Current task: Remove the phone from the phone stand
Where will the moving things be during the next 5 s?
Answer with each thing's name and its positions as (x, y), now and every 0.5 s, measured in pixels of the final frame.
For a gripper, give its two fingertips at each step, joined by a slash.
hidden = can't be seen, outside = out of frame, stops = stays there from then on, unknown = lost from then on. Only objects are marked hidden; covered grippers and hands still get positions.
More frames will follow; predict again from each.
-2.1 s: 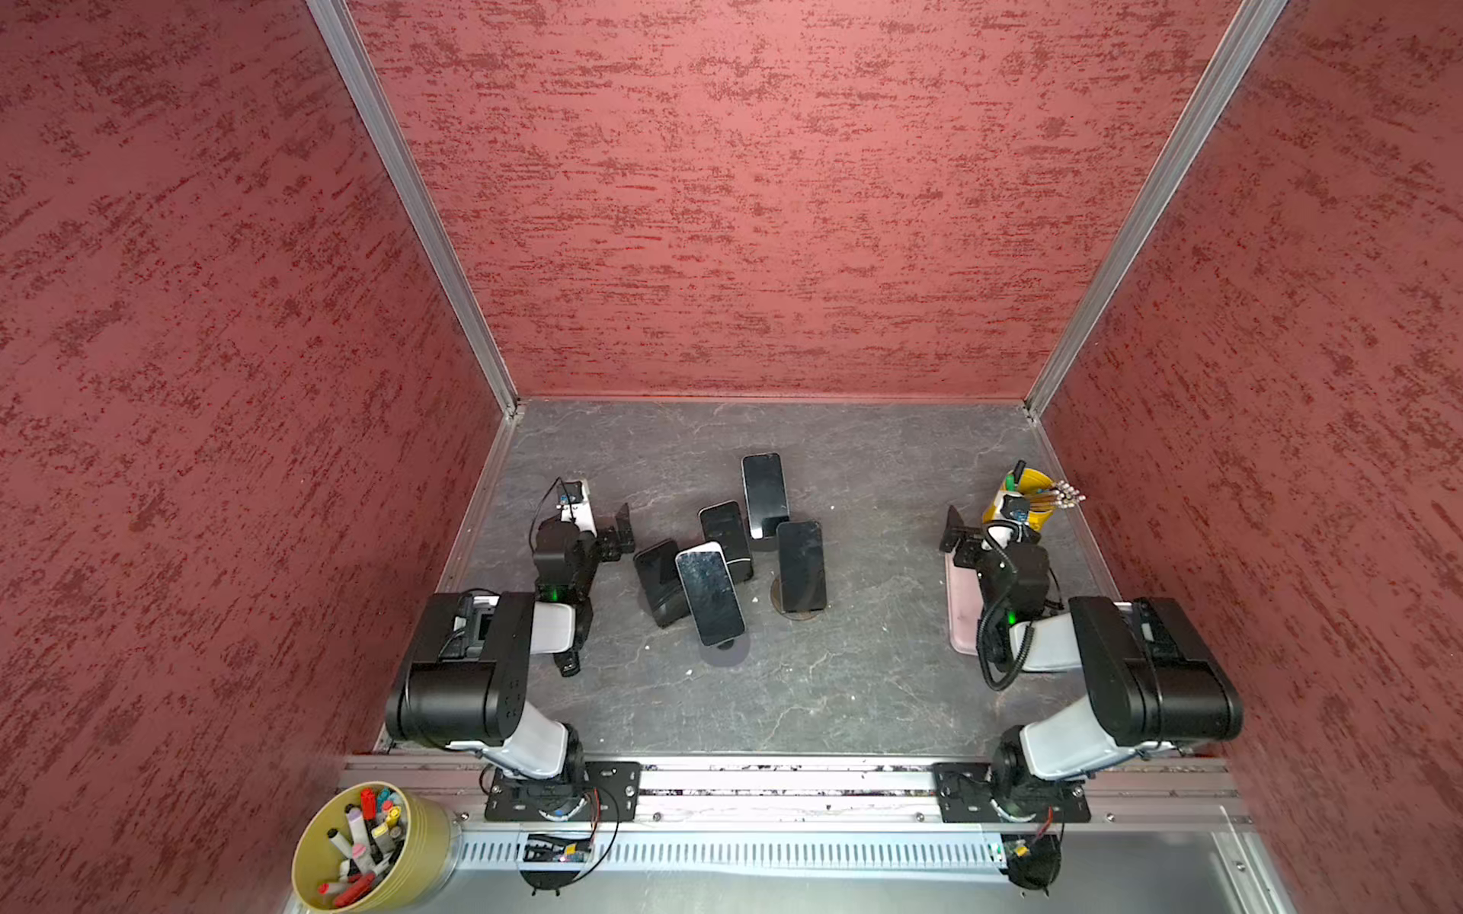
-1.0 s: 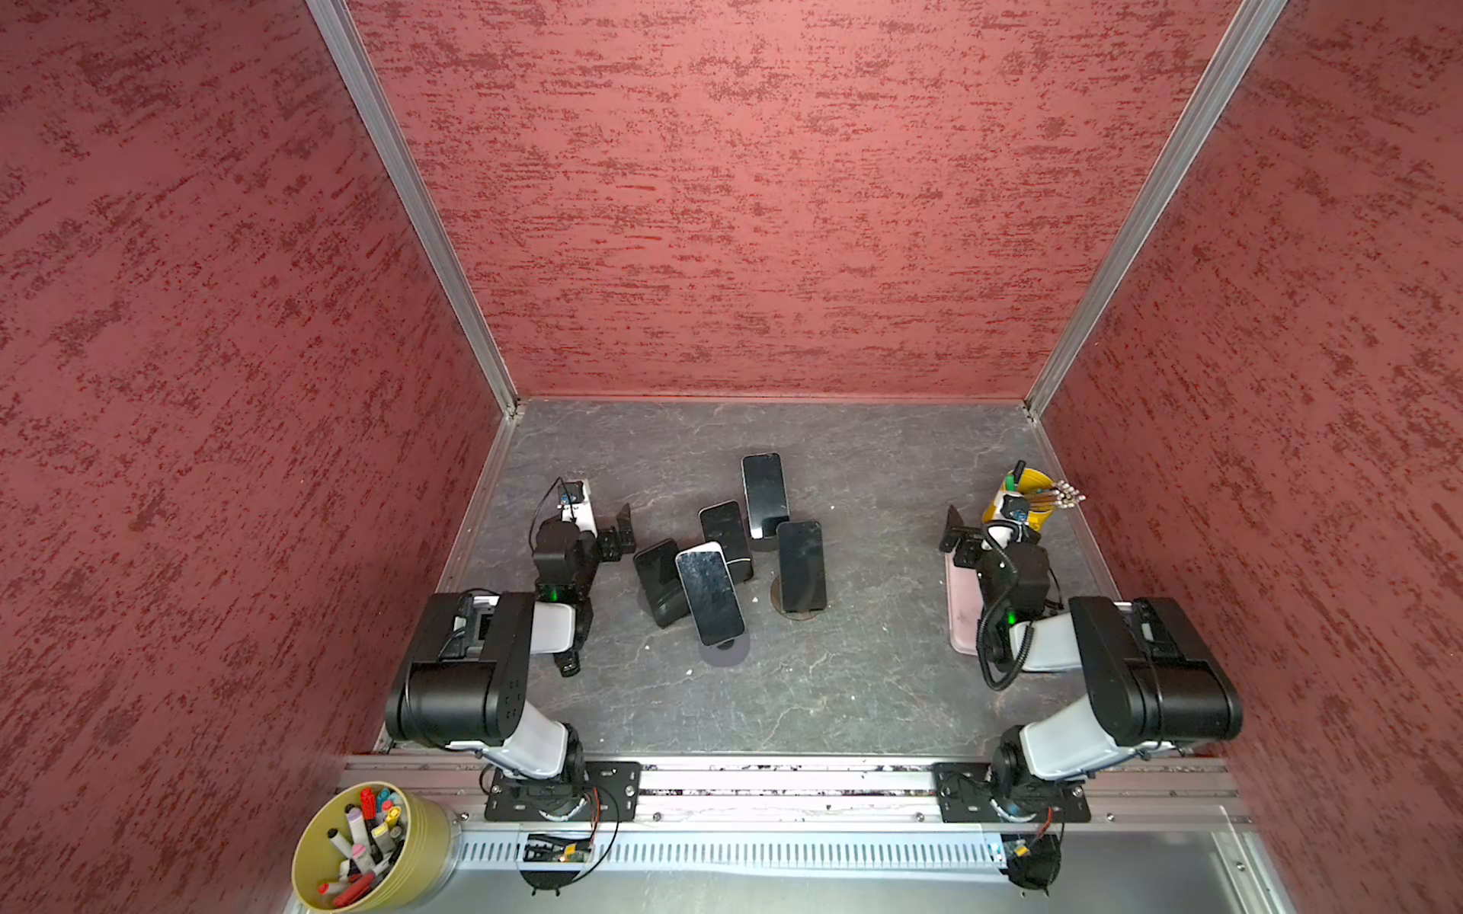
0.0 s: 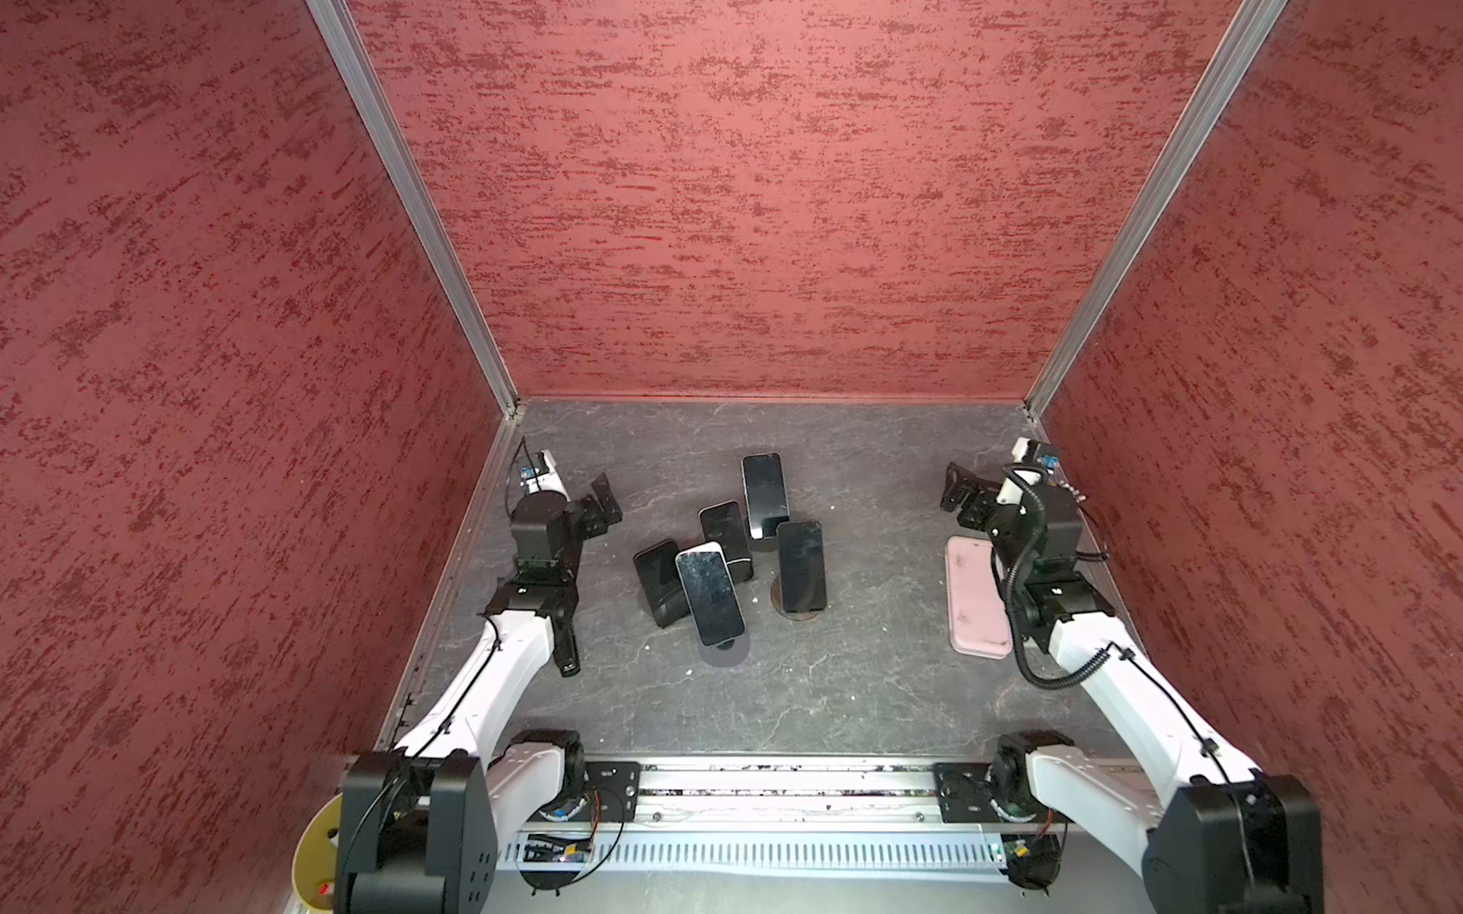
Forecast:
black phone: (802, 567) (802, 567) (802, 567) (802, 567) (802, 567) (802, 567) (802, 567) (804, 558) (837, 545) (868, 553) (851, 547)
robot's left gripper: (548, 495)/(605, 477) (609, 501)/(666, 489) (646, 521)/(700, 514) (652, 528)/(706, 522) (654, 525)/(708, 519) (654, 528)/(708, 522) (654, 529)/(708, 524) (653, 529)/(708, 523) (664, 523)/(718, 522) (687, 522)/(739, 528) (684, 514)/(738, 519)
robot's right gripper: (947, 466)/(1002, 478) (846, 484)/(898, 482) (794, 534)/(848, 523) (770, 535)/(825, 525) (773, 539)/(826, 531) (776, 543)/(816, 537) (776, 543)/(816, 537) (778, 531)/(819, 527) (818, 515)/(861, 514) (854, 531)/(895, 532) (833, 518)/(870, 518)

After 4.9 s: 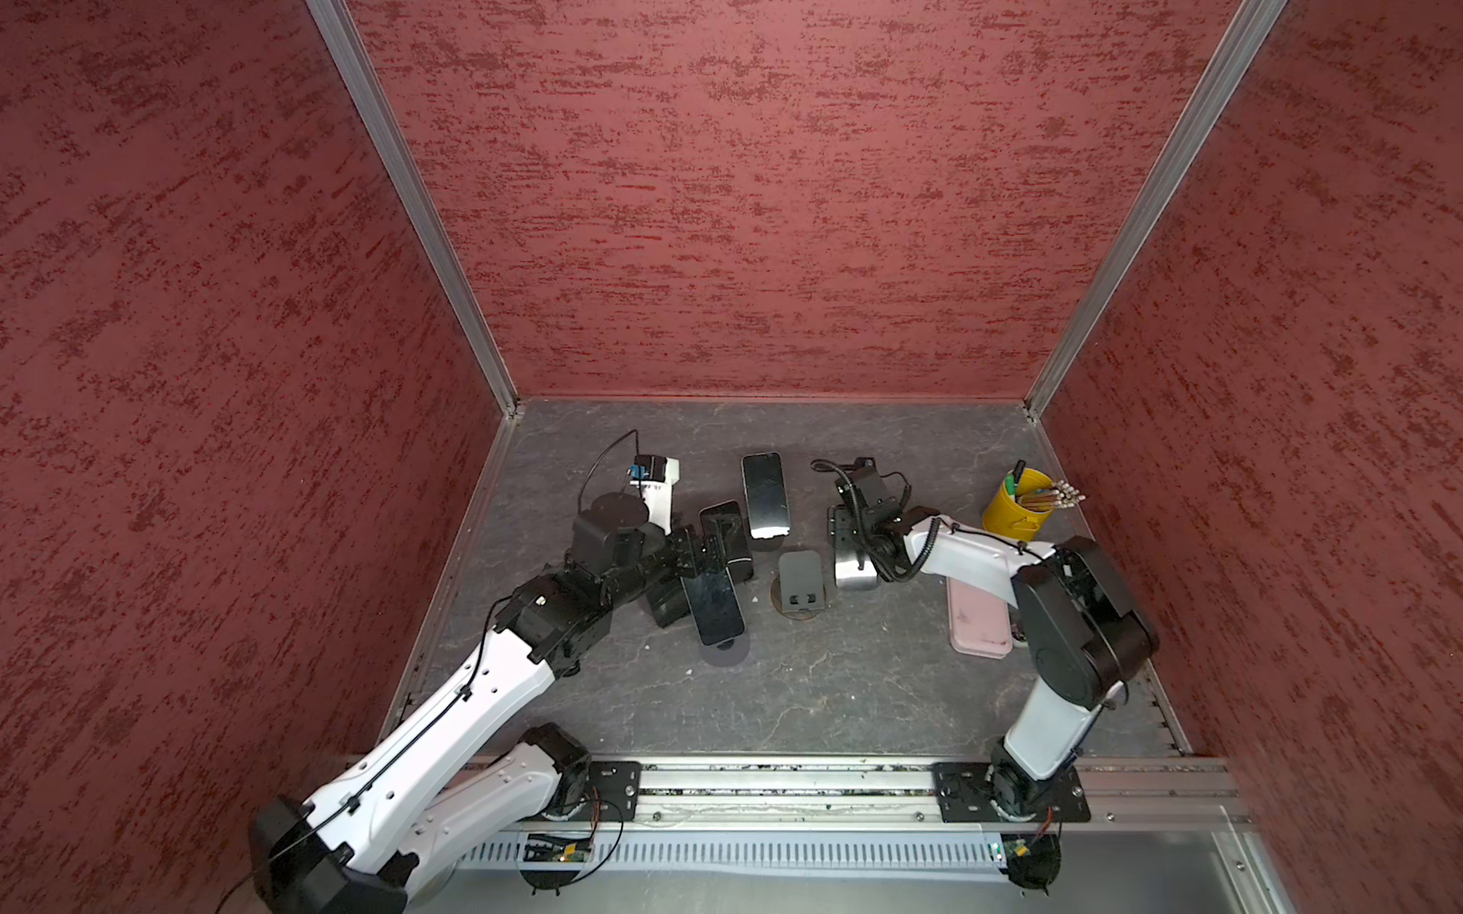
robot's right gripper: (835, 523)/(873, 523) (827, 512)/(863, 512) (824, 516)/(859, 516) (825, 516)/(860, 516) (825, 516)/(860, 516) (824, 513)/(863, 514) (826, 498)/(867, 500) (795, 505)/(842, 501) (776, 547)/(826, 538) (776, 574)/(820, 566) (779, 572)/(817, 566)

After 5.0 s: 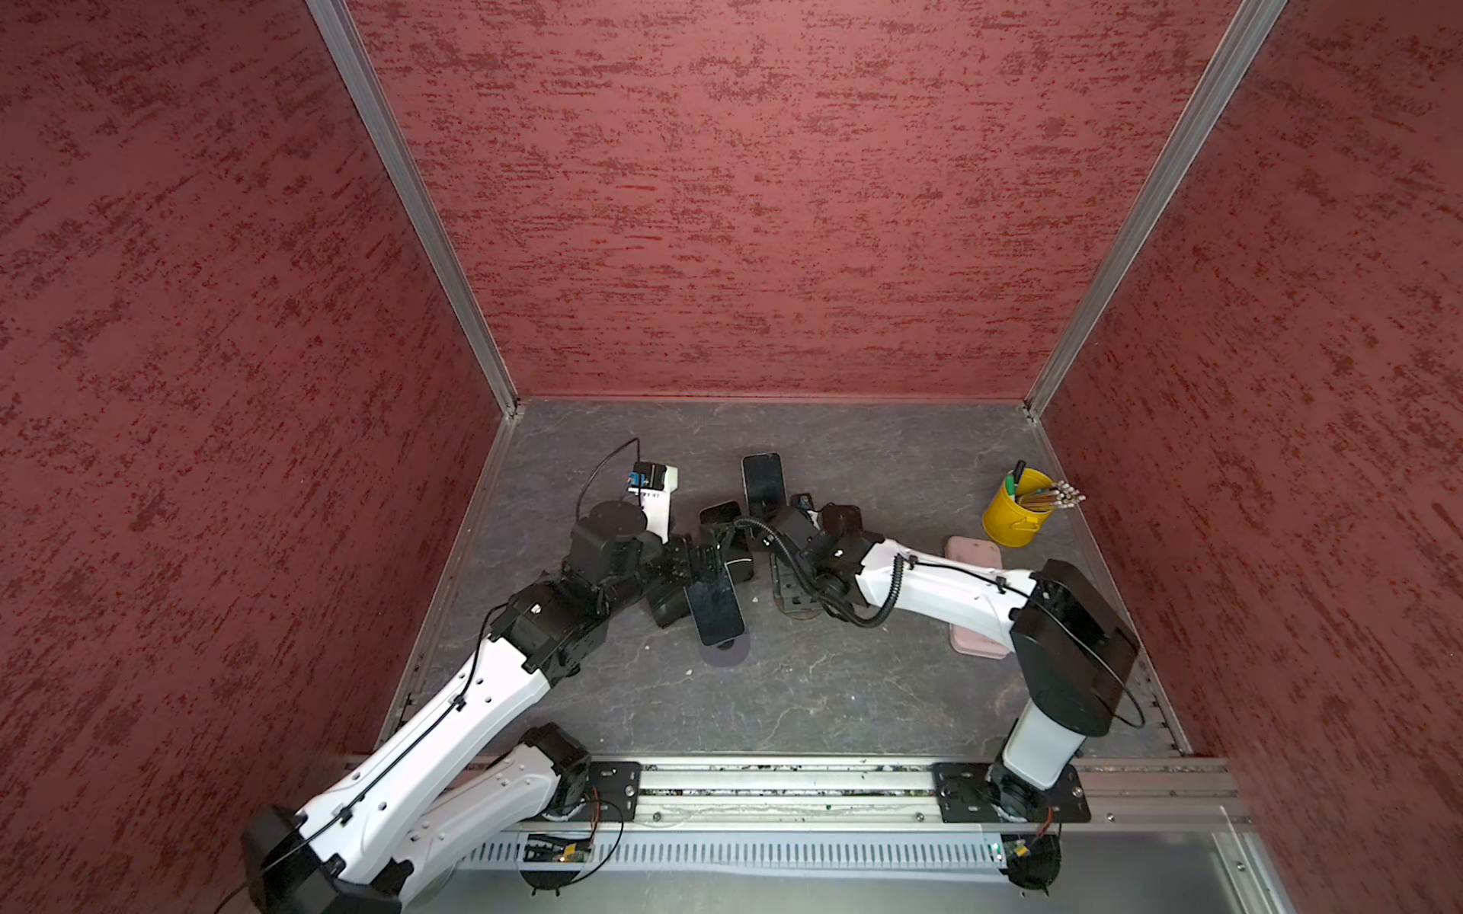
grey phone stand with brown round base: (800, 583) (800, 567) (855, 522) (899, 499) (926, 491) (935, 491) stops
robot's left gripper: (677, 520)/(733, 529) (681, 518)/(737, 526) (694, 508)/(748, 518) (701, 504)/(753, 516) (705, 508)/(758, 519) (708, 510)/(761, 522) (707, 511)/(761, 523) (691, 517)/(747, 526) (674, 525)/(734, 528) (660, 528)/(721, 524) (649, 547)/(713, 536)
robot's right gripper: (779, 572)/(817, 566) (784, 555)/(822, 549) (847, 504)/(886, 506) (891, 481)/(929, 487) (916, 478)/(952, 486) (930, 479)/(965, 488) (929, 478)/(964, 487) (925, 475)/(966, 485) (923, 466)/(974, 479) (928, 442)/(981, 455) (902, 451)/(957, 459)

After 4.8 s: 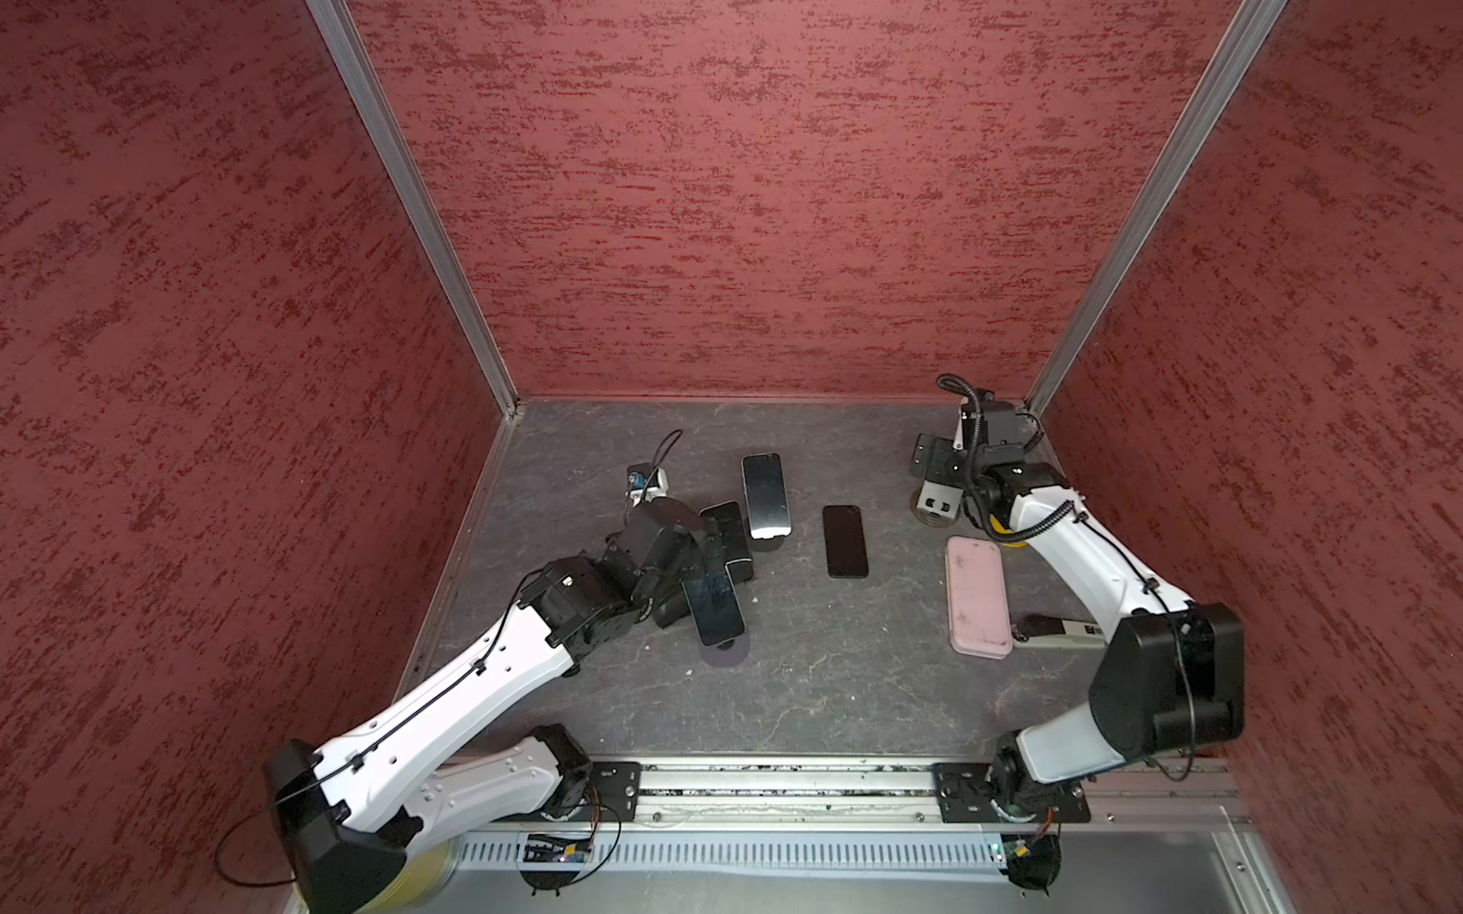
black phone with silver edge: (766, 494) (766, 494) (766, 494) (766, 494) (766, 494) (764, 494) (762, 492) (763, 487) (770, 483) (802, 485) (850, 502)
robot's left gripper: (651, 537)/(715, 527) (647, 556)/(710, 542) (648, 555)/(711, 542) (649, 555)/(712, 545) (645, 553)/(708, 542) (643, 548)/(705, 538) (639, 541)/(702, 531) (640, 539)/(702, 528) (641, 542)/(703, 532) (682, 534)/(741, 536) (726, 531)/(784, 541)
robot's right gripper: (914, 451)/(969, 461) (859, 473)/(913, 473) (794, 496)/(844, 486) (759, 490)/(806, 480) (743, 488)/(789, 476) (744, 496)/(789, 483) (745, 497)/(779, 486) (745, 496)/(780, 486) (748, 487)/(783, 477) (784, 478)/(822, 473) (829, 499)/(867, 498)

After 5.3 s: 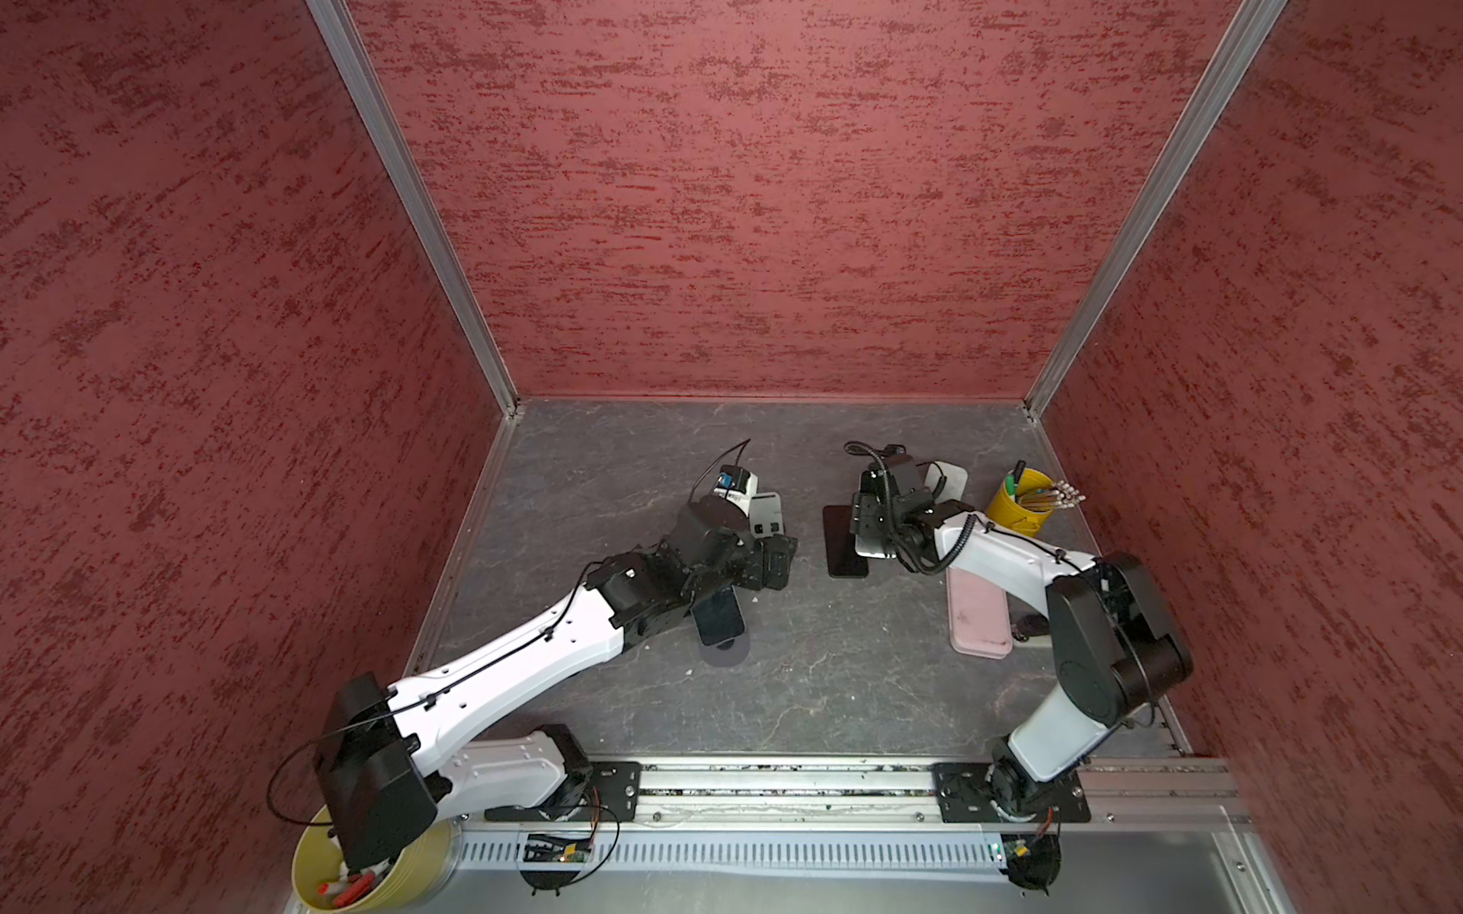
robot's left gripper: (737, 531)/(795, 544) (737, 529)/(796, 543) (734, 528)/(794, 541) (732, 526)/(792, 540) (731, 525)/(790, 539) (726, 526)/(786, 539) (713, 524)/(775, 534) (709, 526)/(771, 535) (689, 530)/(752, 536) (664, 539)/(727, 542) (648, 540)/(711, 541)
robot's right gripper: (855, 509)/(893, 511) (875, 523)/(912, 528) (869, 531)/(905, 535) (863, 526)/(900, 528) (862, 526)/(900, 528) (861, 526)/(899, 528) (859, 525)/(899, 528) (851, 514)/(893, 517) (789, 498)/(832, 495) (748, 500)/(791, 493) (741, 509)/(782, 502)

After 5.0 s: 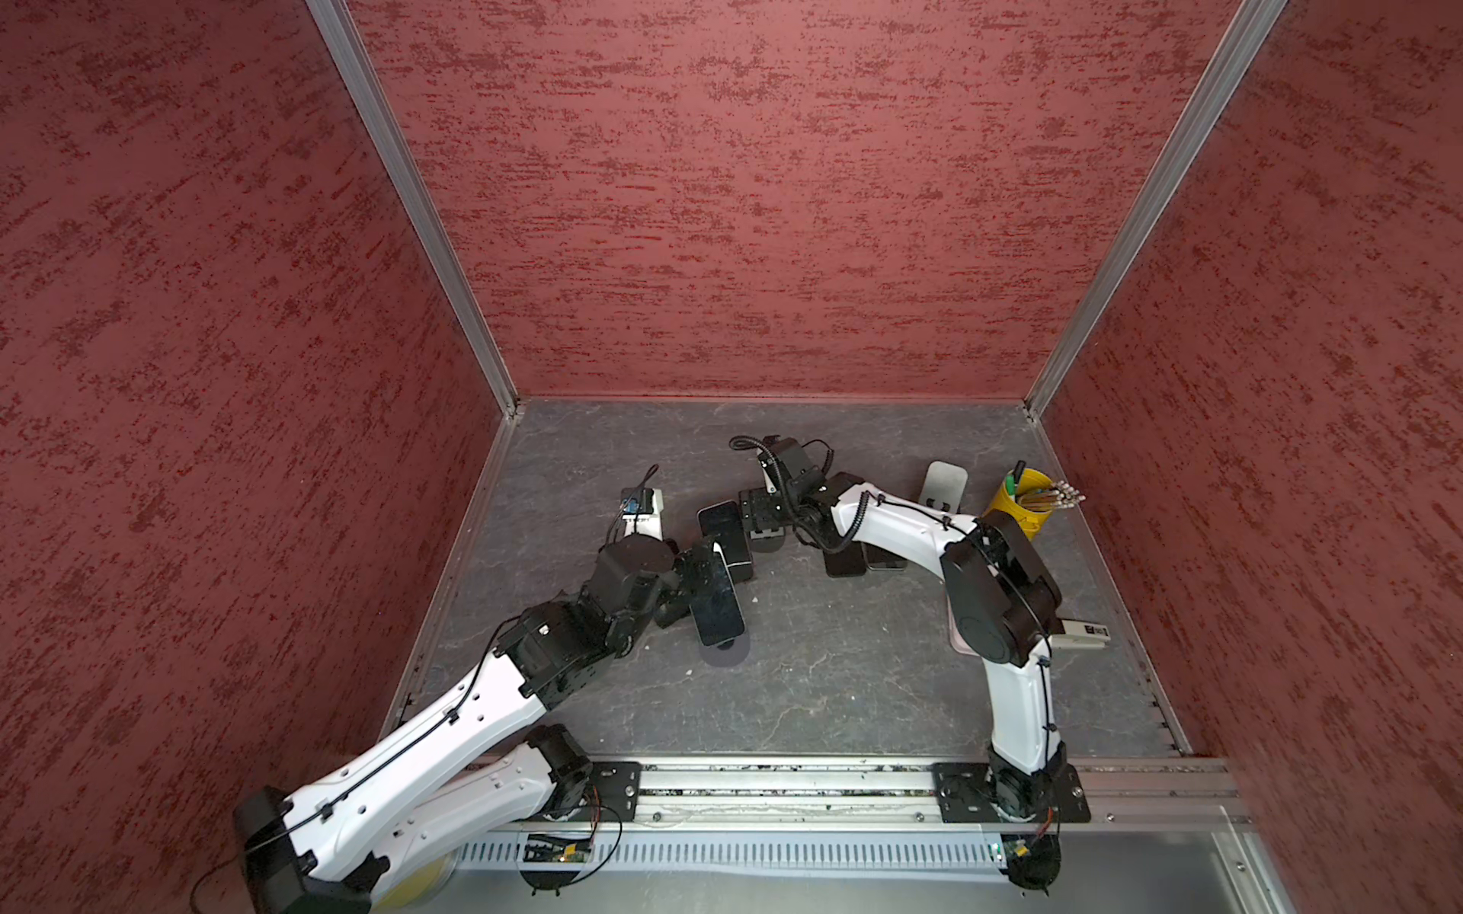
grey phone stand with dark round base: (766, 519) (766, 519) (766, 505) (789, 472) (834, 450) (869, 462) stops
robot's left gripper: (648, 540)/(711, 541) (644, 542)/(706, 541) (642, 541)/(704, 539) (642, 541)/(704, 539) (647, 538)/(709, 536) (655, 532)/(717, 529) (664, 536)/(726, 534) (659, 539)/(721, 535) (657, 538)/(720, 534) (651, 552)/(714, 538) (664, 581)/(726, 563)
robot's right gripper: (741, 509)/(782, 502) (748, 507)/(777, 502) (750, 490)/(778, 485) (778, 456)/(806, 453) (825, 433)/(853, 435) (861, 447)/(888, 451) (867, 449)/(896, 455) (863, 449)/(901, 457) (868, 447)/(916, 457) (870, 451)/(918, 461) (872, 468)/(921, 475)

